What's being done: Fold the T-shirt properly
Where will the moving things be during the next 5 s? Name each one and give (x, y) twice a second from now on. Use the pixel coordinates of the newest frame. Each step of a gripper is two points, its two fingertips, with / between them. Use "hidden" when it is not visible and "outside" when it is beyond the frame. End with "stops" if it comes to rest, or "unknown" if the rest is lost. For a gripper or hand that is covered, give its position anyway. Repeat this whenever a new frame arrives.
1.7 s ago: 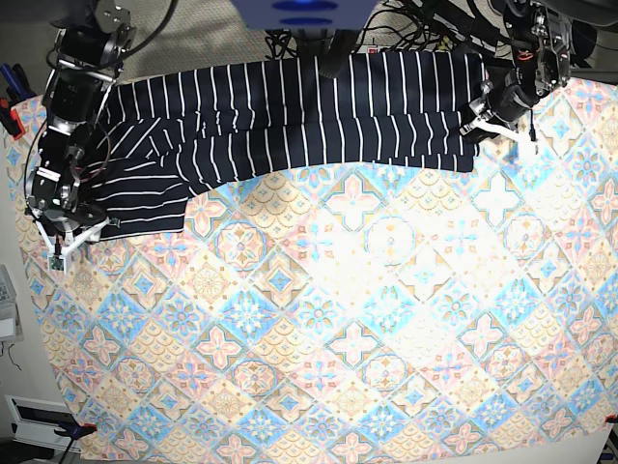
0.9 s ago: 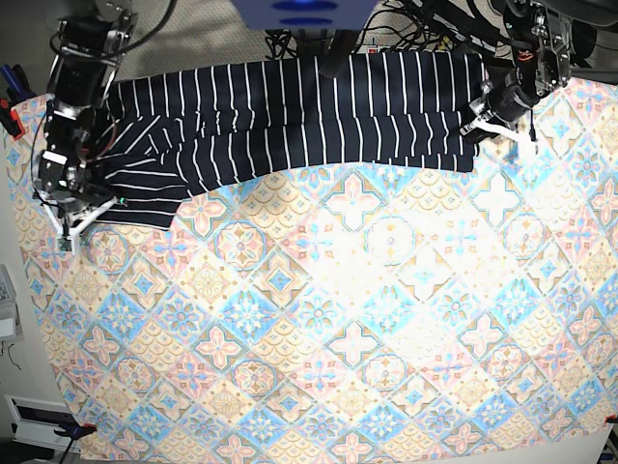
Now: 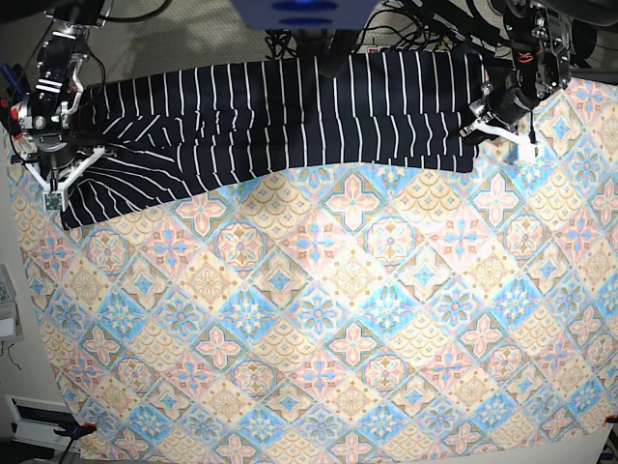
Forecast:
robot's left gripper: (466, 128)/(465, 128) (469, 125)/(458, 132) (483, 113)/(472, 120) (491, 119)/(479, 127) (496, 143)/(484, 152) (506, 119)/(494, 127) (492, 106)/(478, 113) (501, 91)/(473, 103) (498, 89)/(468, 101) (487, 90)/(454, 100) (487, 90)/(454, 100)
robot's right gripper: (73, 172)/(72, 172) (69, 171)/(50, 169) (141, 169)/(120, 174) (191, 139)/(173, 148) (194, 182)/(176, 190) stops

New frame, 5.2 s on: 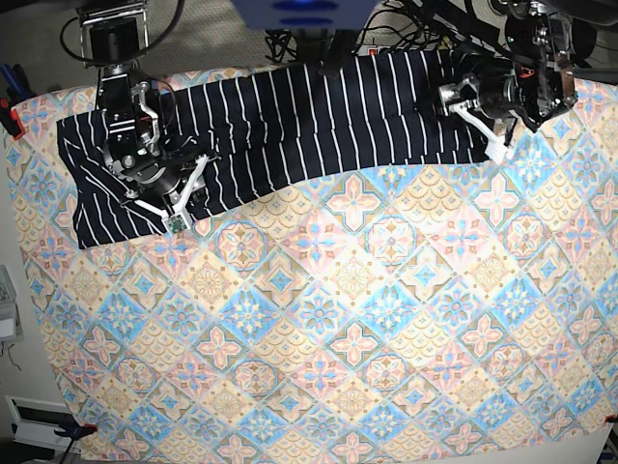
navy white-striped T-shirt: (267, 137) (267, 137) (282, 149) (270, 149) (245, 151) (227, 152) (220, 151) (215, 151) stops
robot's left gripper: (459, 95)/(427, 104) (458, 97)/(451, 100) (495, 148)/(493, 149) (470, 167)/(468, 168) (348, 165)/(346, 165) (315, 164)/(312, 164) (294, 169)/(292, 169) (265, 170)/(263, 169) (262, 164)/(259, 162) (270, 161)/(251, 152) (350, 197)/(318, 189)
robot's right gripper: (192, 179)/(174, 186) (192, 178)/(174, 186) (194, 175)/(176, 183) (193, 178)/(174, 187) (192, 178)/(174, 187) (161, 186)/(142, 192) (156, 186)/(138, 193) stops

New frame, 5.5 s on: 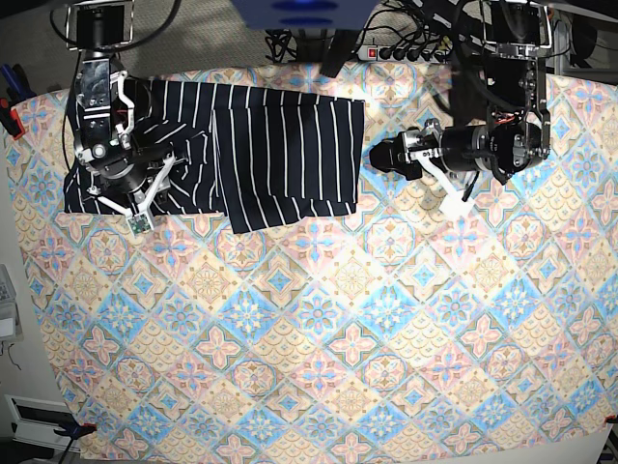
navy white-striped T-shirt: (214, 153) (214, 153) (214, 153) (215, 153) (247, 161) (251, 161) (254, 160) (256, 160) (256, 160) (257, 158) (270, 162)
robot's left gripper: (402, 151)/(375, 154) (378, 137)/(351, 143) (355, 137)/(329, 142) (338, 143)/(337, 143) (397, 179)/(396, 179) (363, 146)/(361, 147) (404, 164)/(393, 167) (421, 161)/(393, 168) (397, 150)/(364, 154) (389, 152)/(382, 152) (400, 181)/(398, 181)
robot's right gripper: (157, 188)/(138, 195) (157, 187)/(138, 194) (158, 186)/(139, 193) (157, 185)/(139, 192) (129, 187)/(110, 193) stops

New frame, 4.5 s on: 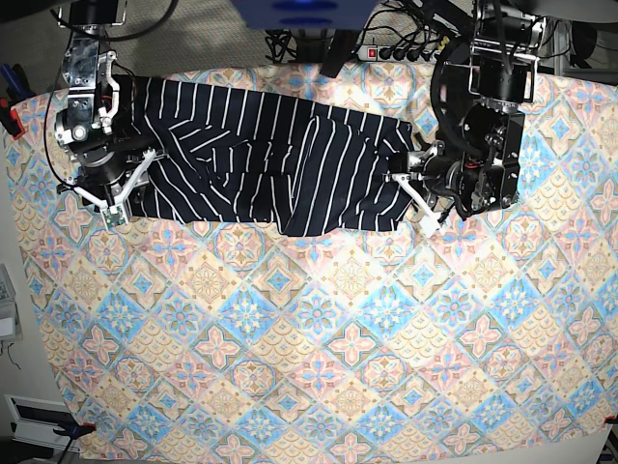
navy white-striped T-shirt: (257, 158) (271, 162) (279, 164) (279, 164) (279, 164) (280, 164) (280, 165) (268, 171) (250, 189) (278, 189) (313, 185)
robot's left gripper: (387, 152)/(384, 152) (407, 183)/(405, 183) (429, 177)/(427, 178) (429, 178)/(427, 179) (428, 174)/(427, 175) (428, 174)/(427, 175) (425, 174)/(423, 174) (400, 173)/(398, 173) (360, 179)/(358, 180) (368, 172)/(366, 172) (376, 161)/(361, 164)
robot's right gripper: (135, 187)/(116, 192) (134, 186)/(114, 192) (151, 172)/(132, 177) (159, 156)/(135, 159) (176, 140)/(156, 139) (177, 138)/(162, 138) (188, 134)/(180, 135) (153, 163)/(151, 163) (137, 195)/(135, 195) (220, 193)/(218, 195) (307, 167)/(305, 169)

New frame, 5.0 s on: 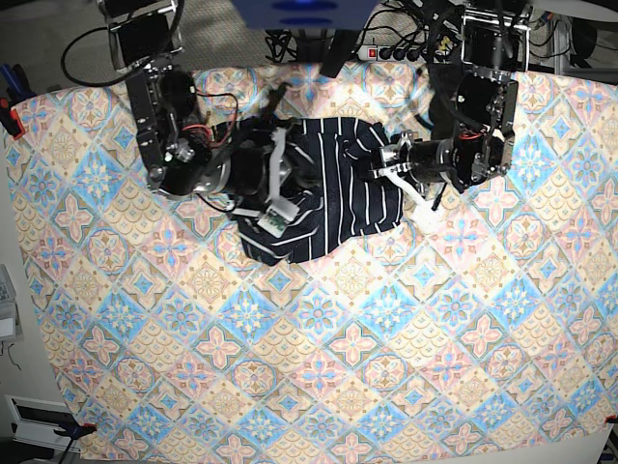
navy white-striped T-shirt: (312, 186) (323, 183) (333, 180) (340, 178) (339, 177) (339, 176) (339, 176) (339, 176) (339, 176) (339, 177) (344, 179)
robot's left gripper: (373, 163)/(359, 166) (388, 153)/(365, 158) (413, 154)/(391, 160) (412, 154)/(390, 161) (412, 154)/(390, 161) (411, 155)/(389, 161) (412, 155)/(390, 161) (432, 162)/(394, 174) (466, 151)/(435, 174) stops
robot's right gripper: (303, 169)/(301, 171) (333, 181)/(332, 183) (359, 159)/(358, 161) (355, 174)/(345, 198) (281, 209)/(272, 222) (334, 170)/(331, 177) (386, 209)/(384, 216) (360, 217)/(349, 242) (358, 208)/(348, 233) (350, 214)/(349, 218) (422, 227)/(420, 231)

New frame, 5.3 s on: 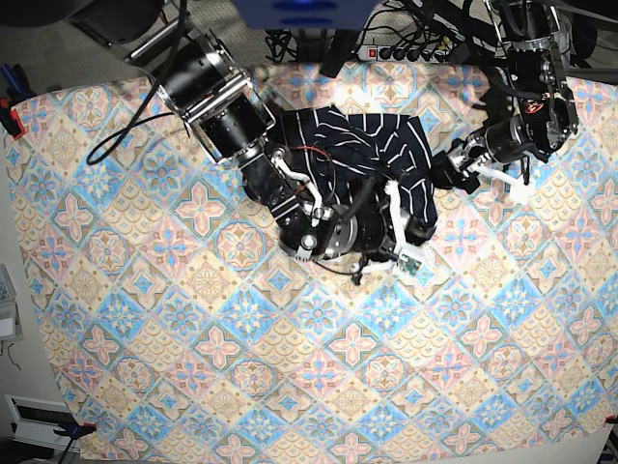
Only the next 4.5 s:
robot's left gripper: (463, 152)/(432, 175) (456, 152)/(424, 174) (464, 157)/(433, 177) (477, 159)/(448, 182) (477, 159)/(447, 181) (480, 160)/(450, 182) (481, 160)/(451, 182) (481, 155)/(451, 176) (461, 138)/(447, 142) (462, 141)/(448, 145)
robot's right gripper: (413, 219)/(409, 227) (389, 251)/(372, 275) (319, 195)/(303, 220) (305, 156)/(288, 180) (314, 147)/(296, 171) (349, 142)/(344, 155) (388, 126)/(387, 138) (366, 196)/(362, 208) (381, 195)/(377, 206) (387, 194)/(384, 204)

